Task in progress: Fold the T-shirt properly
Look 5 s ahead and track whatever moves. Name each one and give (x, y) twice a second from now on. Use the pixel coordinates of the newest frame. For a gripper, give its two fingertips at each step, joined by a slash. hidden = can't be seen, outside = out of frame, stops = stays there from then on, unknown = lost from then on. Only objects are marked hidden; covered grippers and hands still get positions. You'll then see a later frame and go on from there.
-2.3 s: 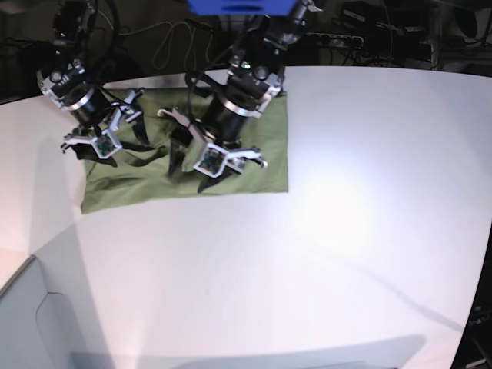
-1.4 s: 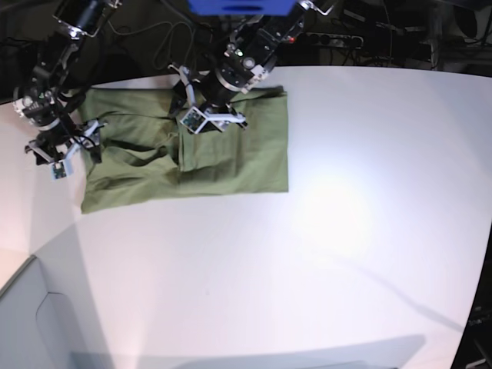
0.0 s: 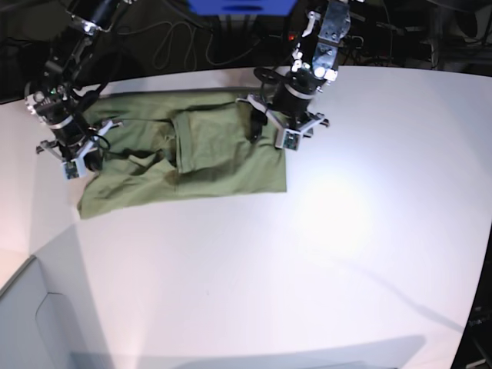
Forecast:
green T-shirt: (184, 146) (202, 145) (226, 145) (228, 145) stops
robot's left gripper: (288, 147)/(267, 142) (289, 147)/(268, 142) (289, 149)/(268, 144) (289, 148)/(268, 143) (290, 148)/(268, 143) (307, 156)/(283, 151) (378, 151)/(354, 152) (378, 141)/(354, 141) (377, 142)/(354, 143) (378, 146)/(355, 146) (381, 145)/(358, 146)
robot's right gripper: (93, 170)/(92, 171) (174, 169)/(173, 170) (246, 158)/(245, 159) (258, 158)/(256, 160) (225, 171)/(192, 197) (224, 163)/(205, 178) (266, 184)/(259, 191) (285, 182)/(263, 207) (203, 156)/(176, 171) (206, 139)/(181, 153) (223, 131)/(221, 132)

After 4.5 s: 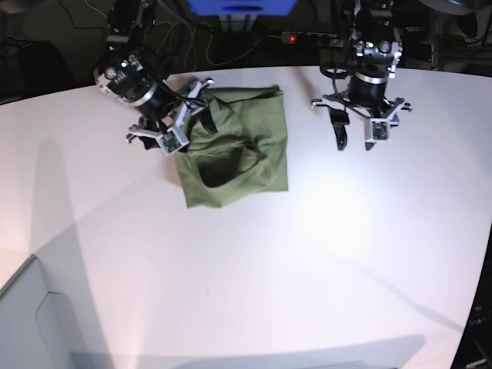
robot's left gripper: (378, 146)/(355, 146) (381, 145)/(358, 146) (395, 153)/(372, 155) (390, 140)/(367, 142) (388, 116)/(366, 117) (386, 118)/(364, 119) (387, 119)/(365, 120) (388, 119)/(366, 120) (388, 131)/(364, 132) (297, 154)/(268, 152) (297, 145)/(272, 147)
robot's right gripper: (206, 139)/(181, 153) (223, 131)/(221, 132) (270, 93)/(264, 102) (259, 104)/(255, 110) (267, 90)/(249, 115) (275, 73)/(259, 97) (288, 67)/(272, 92) (270, 88)/(269, 90) (267, 99)/(267, 100) (212, 132)/(190, 152) (195, 137)/(172, 156)

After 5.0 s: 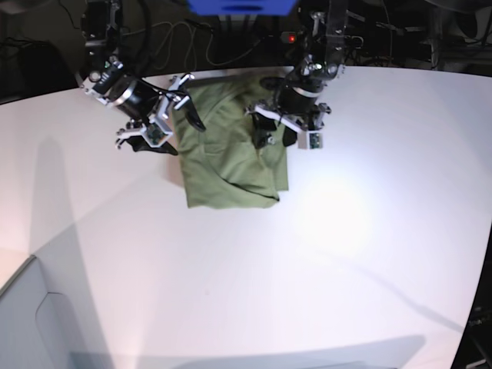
green T-shirt: (230, 144) (230, 144) (230, 144) (232, 145) (239, 146) (247, 143) (248, 143) (248, 142) (249, 142) (245, 141) (241, 140)
robot's left gripper: (297, 145)/(272, 147) (295, 148)/(271, 150) (276, 145)/(252, 145) (266, 148)/(265, 148) (299, 153)/(298, 153) (295, 134)/(294, 134) (302, 122)/(292, 122) (322, 96)/(303, 99) (319, 92)/(305, 94) (286, 84)/(285, 84) (289, 75)/(282, 75)

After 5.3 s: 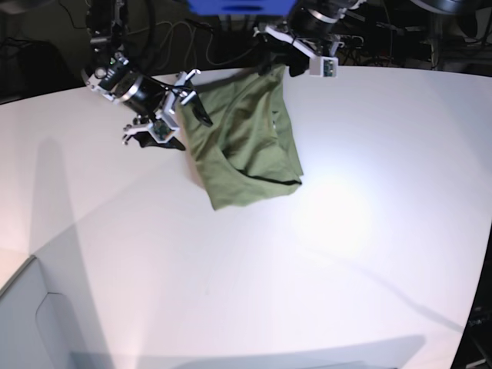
green T-shirt: (241, 139) (241, 139) (241, 139) (241, 139) (241, 139) (241, 139) (240, 139) (238, 140) (228, 145) (205, 149) (181, 148)
robot's left gripper: (303, 70)/(276, 69) (290, 114)/(262, 115) (282, 116)/(256, 117) (280, 123)/(256, 126) (306, 128)/(299, 130) (331, 111)/(324, 114) (310, 121)/(291, 128) (290, 123)/(287, 124) (280, 153)/(278, 152) (249, 204)/(247, 202) (205, 195)/(205, 192)
robot's right gripper: (203, 132)/(180, 151) (203, 133)/(180, 152) (202, 129)/(179, 148) (202, 129)/(179, 148) (202, 129)/(179, 148) (202, 131)/(179, 150) (203, 139)/(176, 161) (202, 137)/(175, 159) (165, 151)/(136, 169) (144, 145)/(115, 161) (130, 150)/(123, 153)

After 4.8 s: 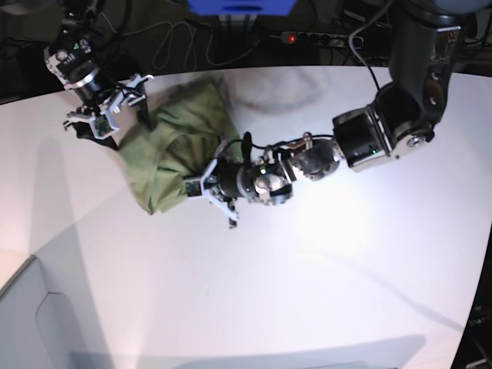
green T-shirt: (181, 145) (181, 154) (179, 176) (178, 174) (177, 173) (176, 172) (175, 172) (175, 172) (174, 172) (169, 173) (164, 173)
robot's left gripper: (207, 191)/(207, 188) (202, 211)/(201, 195) (250, 285)/(237, 264) (378, 222)/(357, 214) (385, 188)/(364, 182) (383, 183)/(362, 177) (379, 173)/(359, 167) (386, 160)/(365, 156) (385, 156)/(364, 152) (382, 152)/(361, 148) (381, 149)/(360, 145)
robot's right gripper: (142, 136)/(114, 150) (130, 152)/(129, 152) (131, 156)/(130, 156) (133, 158)/(132, 158) (111, 172)/(110, 173) (165, 147)/(164, 147) (177, 158)/(177, 159) (211, 142)/(210, 143) (194, 122)/(194, 122) (152, 141)/(151, 141) (127, 138)/(127, 139)

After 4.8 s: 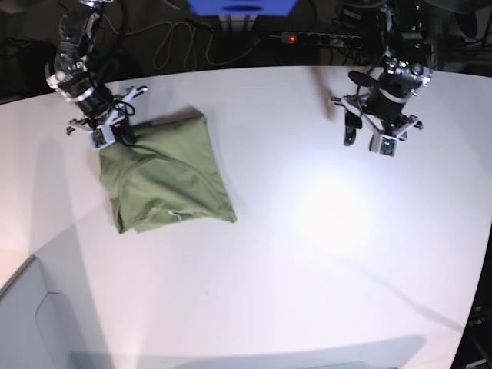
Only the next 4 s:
robot's left gripper: (382, 152)/(361, 148) (381, 142)/(359, 138) (397, 116)/(376, 114) (395, 101)/(374, 100) (389, 91)/(369, 90) (388, 88)/(368, 87) (386, 82)/(368, 81) (364, 30)/(364, 30) (344, 17)/(344, 17)
robot's right gripper: (126, 146)/(125, 146) (95, 151)/(94, 151) (94, 152)/(93, 152) (110, 137)/(109, 137) (84, 162)/(83, 162) (108, 153)/(107, 153) (108, 136)/(107, 136) (113, 68)/(113, 68) (146, 29)/(145, 29)

